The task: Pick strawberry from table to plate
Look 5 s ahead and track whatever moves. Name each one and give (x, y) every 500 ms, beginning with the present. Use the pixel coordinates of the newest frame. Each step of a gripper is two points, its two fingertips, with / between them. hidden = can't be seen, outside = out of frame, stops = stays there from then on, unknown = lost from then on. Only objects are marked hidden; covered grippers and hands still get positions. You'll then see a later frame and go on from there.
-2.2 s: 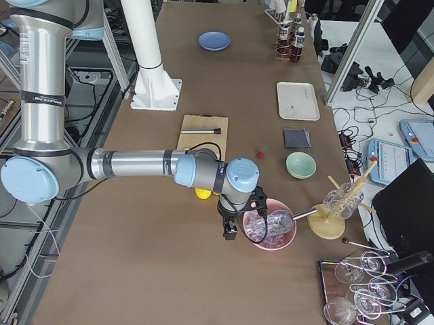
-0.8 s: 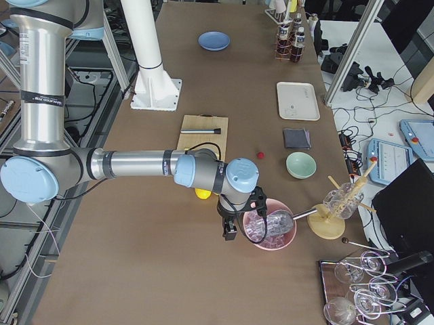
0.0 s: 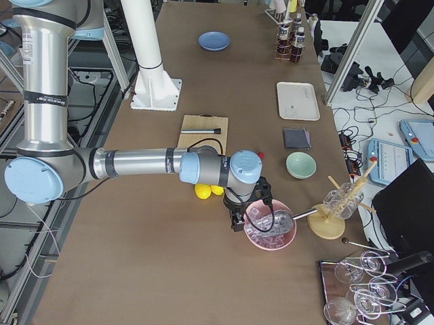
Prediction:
blue plate: (214, 41) (214, 41) (214, 41) (214, 41) (214, 41) (214, 41) (214, 41) (214, 41) (216, 42) (218, 43) (226, 48)
robot's left gripper: (244, 1)/(243, 7) (244, 13)/(243, 18) (240, 26)/(238, 30) (231, 32)/(228, 36) (229, 35)/(225, 37) (226, 34)/(223, 36) (223, 35)/(219, 37) (220, 35)/(217, 36) (218, 37)/(217, 37) (217, 37)/(217, 37) (227, 41)/(227, 41)
robot's right gripper: (228, 203)/(234, 226) (235, 186)/(241, 208) (244, 163)/(249, 183) (247, 152)/(253, 170) (247, 150)/(253, 168) (246, 151)/(251, 169) (246, 151)/(251, 169) (246, 151)/(251, 169) (246, 150)/(251, 168) (247, 149)/(252, 167) (253, 141)/(257, 158)

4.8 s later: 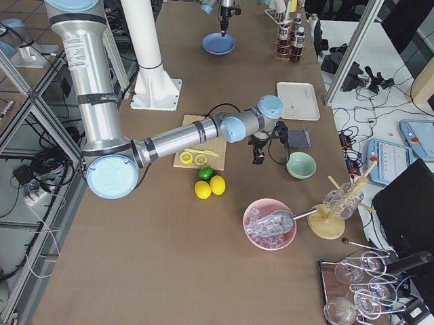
blue plate: (218, 43) (235, 53) (242, 66) (241, 77) (240, 83) (239, 88) stops
red strawberry: hidden (260, 155) (260, 155) (260, 155) (260, 155) (260, 154) (258, 130) (247, 108) (237, 89) stops
robot's left gripper: (221, 38)/(221, 38) (235, 45)/(235, 45) (240, 60)/(240, 60) (237, 70)/(237, 71) (235, 74)/(235, 74) (233, 75)/(234, 76) (234, 71)/(236, 74) (244, 54)/(245, 57) (249, 40)/(248, 44) (249, 36)/(248, 40) (248, 35)/(248, 39)
robot's right gripper: (250, 145)/(254, 163) (258, 139)/(261, 156) (263, 138)/(266, 153) (263, 142)/(267, 156) (260, 149)/(263, 159) (261, 152)/(262, 156) (263, 123)/(264, 128) (249, 94)/(249, 98) (239, 86)/(238, 90) (238, 88)/(238, 92) (238, 87)/(238, 95)

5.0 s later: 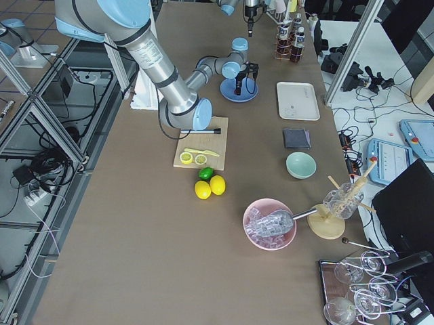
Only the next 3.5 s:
robot's left gripper: (248, 35)/(248, 39) (253, 23)/(252, 26) (257, 2)/(255, 6) outside outside outside stops
robot's right gripper: (239, 86)/(238, 94) (254, 92)/(254, 105) (270, 142)/(275, 159) (266, 186)/(274, 209) (261, 198)/(269, 222) stops

